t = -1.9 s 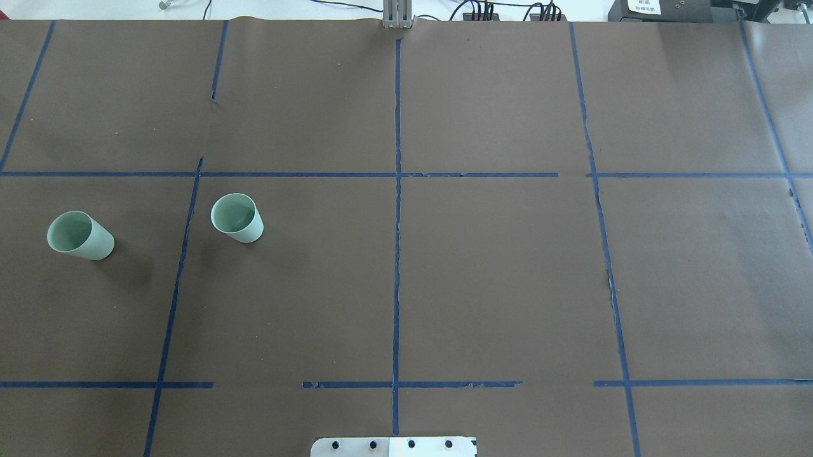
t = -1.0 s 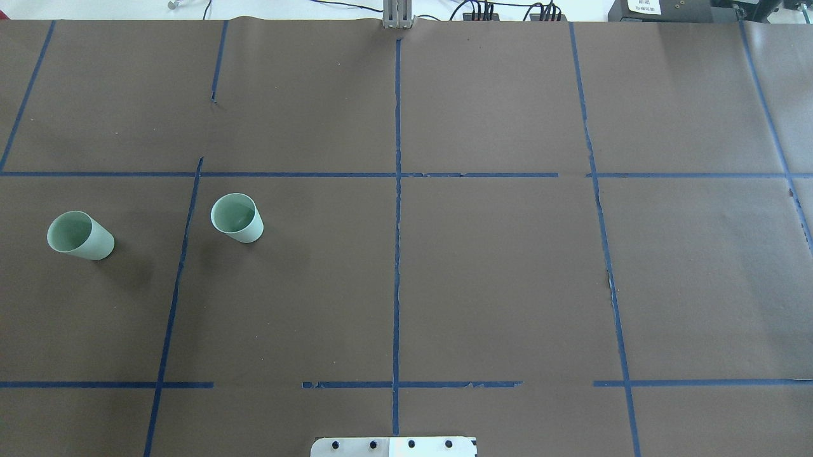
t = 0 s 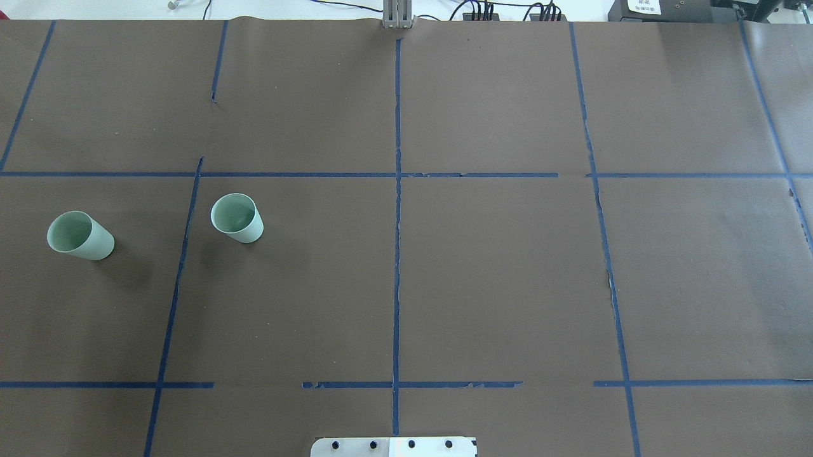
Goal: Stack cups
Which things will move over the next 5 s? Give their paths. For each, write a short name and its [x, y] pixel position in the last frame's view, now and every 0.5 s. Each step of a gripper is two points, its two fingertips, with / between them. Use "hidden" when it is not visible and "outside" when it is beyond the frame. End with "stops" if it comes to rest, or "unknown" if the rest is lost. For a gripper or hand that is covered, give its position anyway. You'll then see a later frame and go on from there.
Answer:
pale green cup: [80, 236] [80, 236] [80, 236] [80, 236] [80, 236] [80, 236] [85, 228] [116, 171] [185, 168] [207, 182] [219, 194]
robot's left gripper: outside outside outside/[22, 221] outside/[49, 225] [9, 234]/[58, 232] [30, 240]/[69, 238] [62, 233]/[64, 232] [86, 182]/[87, 182] [164, 179]/[166, 178] [189, 197]/[190, 196] [196, 208]/[197, 207]

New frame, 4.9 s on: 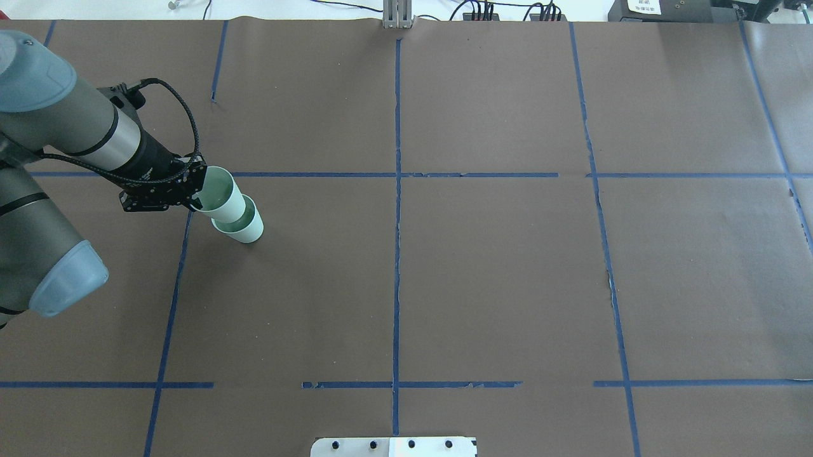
pale green cup: [218, 194] [219, 195] [220, 196] [225, 203] [231, 210] stops
robot's left gripper: [195, 207]/[196, 206] [197, 208]/[198, 208] [197, 208]/[199, 208] [190, 212]/[207, 203] [149, 205]/[198, 180] [22, 180]/[81, 169] outside outside outside outside outside

